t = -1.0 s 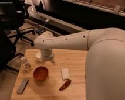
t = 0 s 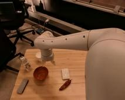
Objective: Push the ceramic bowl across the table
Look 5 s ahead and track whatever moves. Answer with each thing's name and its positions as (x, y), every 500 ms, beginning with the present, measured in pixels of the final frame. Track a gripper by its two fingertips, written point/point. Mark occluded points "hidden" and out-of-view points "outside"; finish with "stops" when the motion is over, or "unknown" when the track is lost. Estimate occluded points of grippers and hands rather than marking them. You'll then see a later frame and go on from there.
red-brown ceramic bowl: (41, 73) (41, 73) (41, 73) (41, 73) (41, 73) (41, 73) (41, 73) (41, 73) (43, 71) (48, 68) (53, 65)
robot's right gripper: (44, 65)/(57, 64) (44, 65)/(57, 64) (44, 65)/(57, 64) (42, 66)/(55, 64) (32, 72)/(44, 69) (28, 79)/(35, 76) (28, 81)/(29, 81) (28, 82)/(29, 81) (34, 80)/(34, 79) (40, 76)/(41, 76) (45, 71)/(46, 71)

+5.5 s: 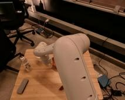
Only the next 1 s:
robot's right gripper: (51, 67)/(51, 66) (55, 63)/(56, 63) (60, 62)/(61, 62)

